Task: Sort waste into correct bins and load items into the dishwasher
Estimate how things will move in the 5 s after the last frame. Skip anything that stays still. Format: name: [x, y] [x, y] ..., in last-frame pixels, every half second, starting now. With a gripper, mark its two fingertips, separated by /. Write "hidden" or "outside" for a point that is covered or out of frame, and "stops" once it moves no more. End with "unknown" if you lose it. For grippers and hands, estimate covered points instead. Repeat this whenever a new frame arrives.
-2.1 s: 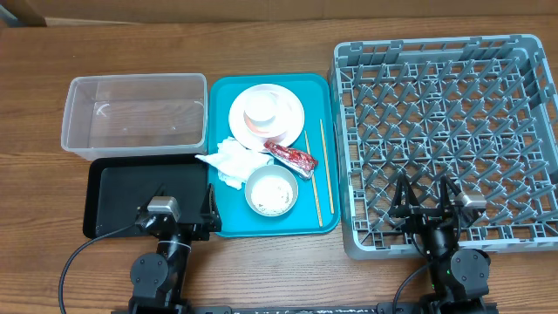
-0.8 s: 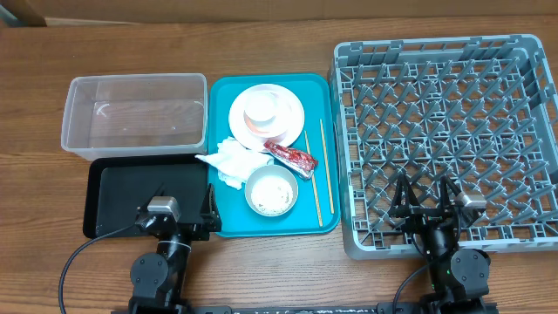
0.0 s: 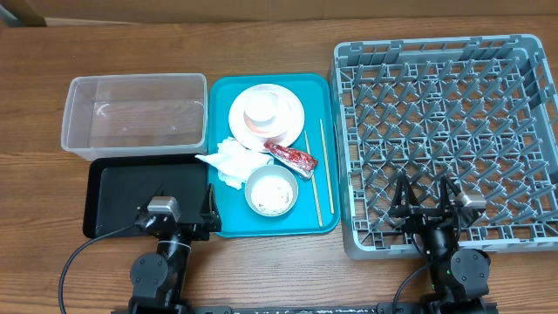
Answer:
robot's left gripper: [167, 185]/[210, 185] [167, 185]/[210, 185] [166, 184]/[210, 184] [168, 185]/[211, 185] [168, 185]/[212, 186] [193, 186]/[232, 195] [196, 202]/[235, 217] [200, 215]/[242, 211] [243, 195]/[245, 195] [234, 152]/[245, 152] [225, 153]/[241, 153]

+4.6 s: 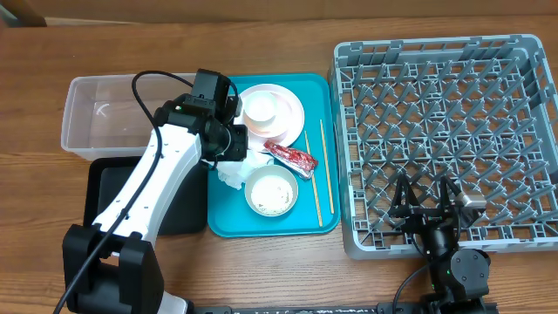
crumpled white napkin: [234, 161] [234, 161] [234, 161] [234, 161] [235, 162] [236, 163] [237, 164] [238, 166] [240, 168] [241, 172] [241, 146]
robot's left gripper: [230, 151]/[244, 150] [225, 153]/[242, 153] [223, 158]/[246, 158] [223, 163]/[248, 163] [224, 163]/[249, 163] [225, 163]/[248, 163] [224, 161]/[253, 161] [226, 148]/[259, 150] [221, 147]/[250, 149] [229, 160]/[244, 161] [239, 131]/[240, 131]

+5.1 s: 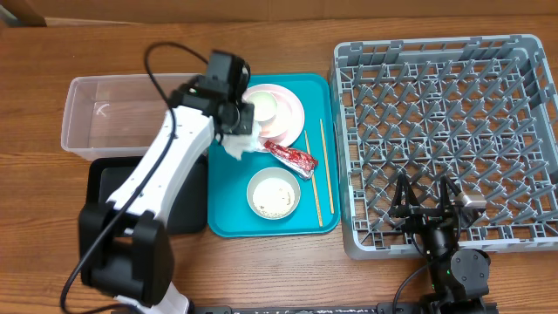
crumpled white napkin: [241, 140] [169, 121] [155, 124] [144, 126] stops
red foil wrapper: [292, 159] [292, 159] [292, 159] [292, 159] [292, 159] [292, 159] [292, 159] [292, 159] [289, 162] [280, 164] [270, 166]
robot's left gripper: [234, 116]/[234, 116] [151, 102]/[151, 102] [116, 131]/[155, 116] [197, 99]/[212, 92] [293, 139]/[295, 138] [292, 150]/[309, 146] [283, 154]/[302, 148] [286, 154]/[302, 149] [287, 160]/[295, 158] [277, 164]/[280, 163] [248, 160]/[254, 159]

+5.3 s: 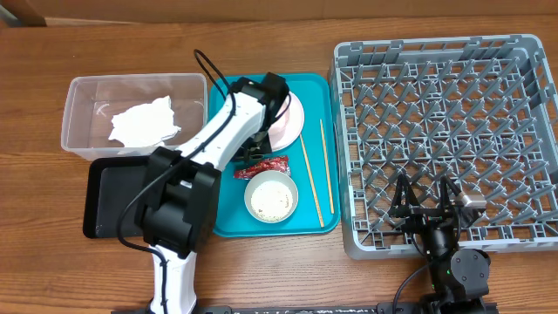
red foil wrapper: [263, 167] [263, 167] [263, 167] [263, 167] [263, 167] [263, 167] [260, 150] [223, 126] [161, 104] [172, 126] [172, 126]
robot's left gripper: [234, 160]/[241, 159] [235, 165]/[241, 166] [240, 168]/[246, 169] [242, 169]/[250, 171] [242, 165]/[253, 168] [242, 172]/[250, 174] [245, 167]/[245, 167] [228, 123]/[228, 123] [158, 114]/[158, 114] [155, 124]/[162, 122] [182, 116]/[182, 115]

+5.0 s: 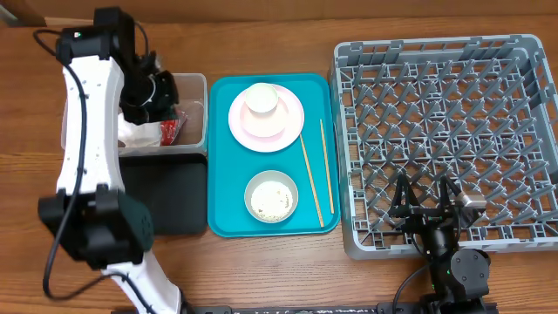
grey bowl with rice: [271, 196] [271, 196] [271, 196] [271, 196] [271, 196] [271, 196] [271, 196] [271, 196] [271, 196] [264, 191] [251, 183]
robot's left gripper: [182, 116]/[182, 115] [253, 140]/[253, 140] [296, 160]/[297, 160] [304, 165]/[304, 165] [304, 175]/[305, 175] [290, 202]/[290, 202] [284, 197]/[284, 197] [273, 193]/[273, 193] [268, 189]/[269, 189] [247, 181]/[247, 181] [222, 176]/[222, 176]

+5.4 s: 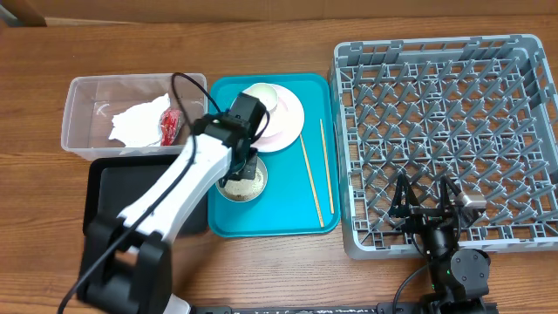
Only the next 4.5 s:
robot's left gripper: [233, 170]/[233, 170] [257, 181]/[264, 181] [263, 180]/[270, 181] [262, 178]/[269, 179] [265, 181]/[270, 182] [264, 182]/[268, 182] [263, 183]/[266, 184] [264, 182]/[265, 182] [262, 183]/[262, 183] [255, 181]/[256, 181]

